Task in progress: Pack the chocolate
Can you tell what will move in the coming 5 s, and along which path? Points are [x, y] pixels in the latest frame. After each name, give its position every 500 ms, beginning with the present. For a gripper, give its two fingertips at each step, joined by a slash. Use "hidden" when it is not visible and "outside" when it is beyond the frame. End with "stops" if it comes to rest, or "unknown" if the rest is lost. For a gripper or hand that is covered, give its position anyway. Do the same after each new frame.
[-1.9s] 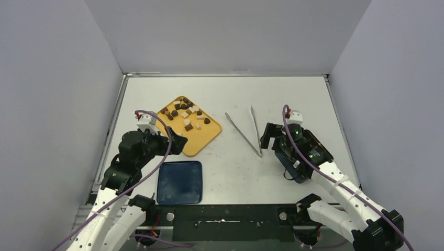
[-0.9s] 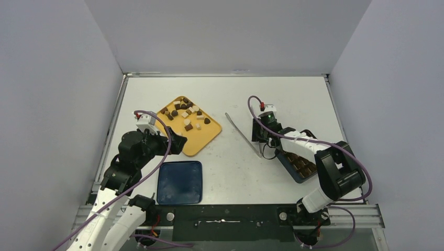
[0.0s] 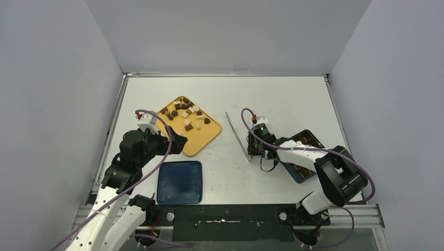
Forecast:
metal tongs: [244, 136] [240, 137] [239, 137] [239, 137] [240, 137] [241, 138] [240, 138] [240, 138] [237, 137] [232, 136] [219, 135]
robot's left gripper: [169, 138]/[186, 138] [171, 141]/[188, 139] [196, 141]/[213, 143] [219, 135]/[237, 137] [225, 141]/[242, 143] [229, 141]/[247, 144] [230, 141]/[247, 143] [231, 140]/[246, 141] [230, 141]/[242, 142] [224, 137]/[236, 140] [215, 137]/[226, 141]
robot's right gripper: [249, 149]/[253, 149] [235, 157]/[242, 156] [242, 140]/[260, 140] [258, 137]/[276, 139] [264, 136]/[281, 139] [265, 136]/[283, 140] [267, 136]/[284, 140] [267, 137]/[284, 140] [266, 136]/[283, 140] [256, 140]/[268, 142] [245, 139]/[251, 139]

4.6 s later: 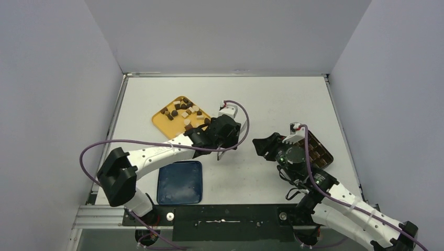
metal tongs: [230, 136] [214, 135] [205, 133] [196, 131] [192, 130] [196, 129] [199, 129] [202, 129] [208, 133] [227, 138] [256, 150]
robot's left gripper: [223, 137]/[235, 140] [207, 134]/[218, 138] [179, 130]/[190, 131] [181, 135]/[190, 136] [188, 138]/[196, 139] [192, 137]/[200, 138] [194, 137]/[203, 138] [198, 137]/[203, 138] [203, 136]/[207, 137] [225, 140]/[229, 141] [256, 150]/[260, 152]
robot's right gripper: [254, 140]/[261, 141] [244, 138]/[252, 139] [244, 141]/[259, 143] [244, 142]/[259, 144] [244, 143]/[260, 144] [245, 143]/[261, 144] [245, 143]/[261, 144] [247, 143]/[263, 144] [250, 138]/[267, 139] [266, 126]/[282, 126] [279, 123]/[295, 124]

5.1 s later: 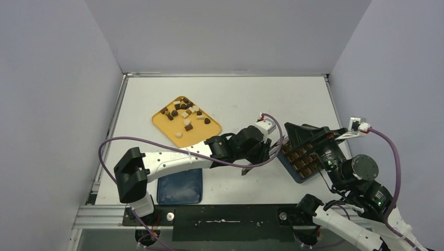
metal tongs: [264, 155] [285, 170] [289, 180] [286, 181] [287, 179] [282, 166] [229, 137] [187, 128] [183, 130] [185, 133] [189, 131]
robot's left gripper: [264, 156]/[268, 158] [284, 171]/[287, 174] [287, 180]/[290, 183] [284, 179]/[287, 182] [282, 179]/[287, 184] [285, 167]/[289, 171] [223, 138]/[229, 139] [183, 134]/[189, 134] [179, 138]/[187, 138] [184, 140]/[189, 140] [186, 137]/[191, 138]
robot's right gripper: [286, 122]/[302, 123] [309, 119]/[325, 123] [310, 122]/[326, 126] [308, 122]/[324, 126] [308, 122]/[324, 126] [305, 123]/[322, 126] [279, 126]/[296, 128] [265, 128]/[282, 130] [262, 127]/[279, 129] [266, 128]/[283, 129] [266, 127]/[284, 128]

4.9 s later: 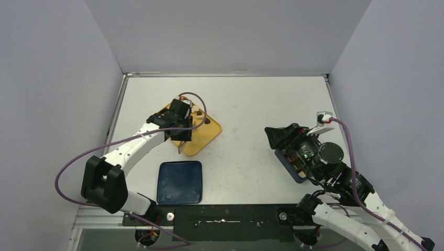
metal tongs: [185, 130] [215, 139] [243, 149] [265, 163] [273, 169] [276, 171] [276, 170] [265, 154] [214, 128] [184, 124] [178, 131]
robot's left gripper: [185, 138]/[190, 139] [210, 136]/[215, 138] [241, 150]/[246, 152] [263, 162]/[267, 165] [272, 170]/[275, 173] [272, 170]/[277, 175] [273, 169]/[278, 174] [265, 154]/[271, 159] [211, 129]/[218, 131] [176, 131]/[184, 132] [173, 141]/[181, 141]
robot's right gripper: [266, 127]/[284, 128] [279, 123]/[298, 125] [298, 123]/[318, 130] [300, 122]/[320, 131] [301, 123]/[321, 131] [301, 123]/[321, 131] [300, 123]/[319, 131] [291, 124]/[310, 132] [272, 130]/[291, 135] [264, 129]/[284, 132] [264, 129]/[284, 131]

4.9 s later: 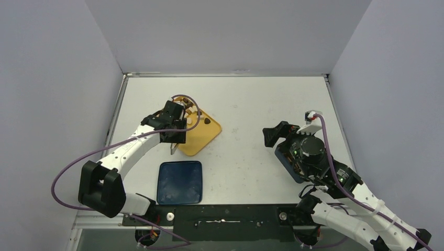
metal tongs: [178, 130] [177, 136] [177, 138] [177, 137] [188, 136] [216, 140] [257, 154] [267, 162] [272, 162] [271, 156] [239, 131]
robot's left gripper: [173, 141]/[182, 141] [172, 145]/[180, 145] [175, 145]/[180, 146] [176, 145]/[181, 145] [182, 141]/[187, 141] [216, 139]/[221, 140] [256, 154]/[260, 156] [267, 162]/[271, 165] [270, 163]/[275, 167] [270, 156]/[275, 161] [238, 131]/[244, 134]
robot's right gripper: [264, 129]/[284, 131] [264, 129]/[284, 131] [264, 129]/[284, 131] [263, 128]/[283, 131] [263, 128]/[282, 131] [275, 123]/[294, 127] [293, 121]/[311, 127] [295, 123]/[314, 129] [297, 124]/[315, 130] [297, 124]/[315, 130] [291, 124]/[309, 129]

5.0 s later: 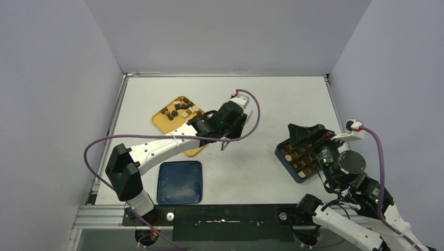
metal tongs: [237, 129] [212, 125] [203, 124] [204, 125] [206, 126] [208, 127] [237, 138] [262, 151] [267, 153] [268, 153] [262, 143]
robot's left gripper: [233, 129]/[240, 132] [197, 125]/[204, 126] [200, 131]/[207, 132] [199, 133]/[206, 134] [200, 133]/[205, 133] [206, 128]/[210, 128] [240, 139]/[244, 141] [260, 153]/[264, 155] [266, 154]/[270, 157] [266, 154]/[271, 157] [260, 142]/[265, 145]
robot's right gripper: [290, 124]/[308, 129] [280, 124]/[299, 129] [279, 125]/[297, 129] [281, 125]/[299, 129] [281, 126]/[300, 130] [280, 126]/[298, 130] [280, 127]/[299, 131] stops

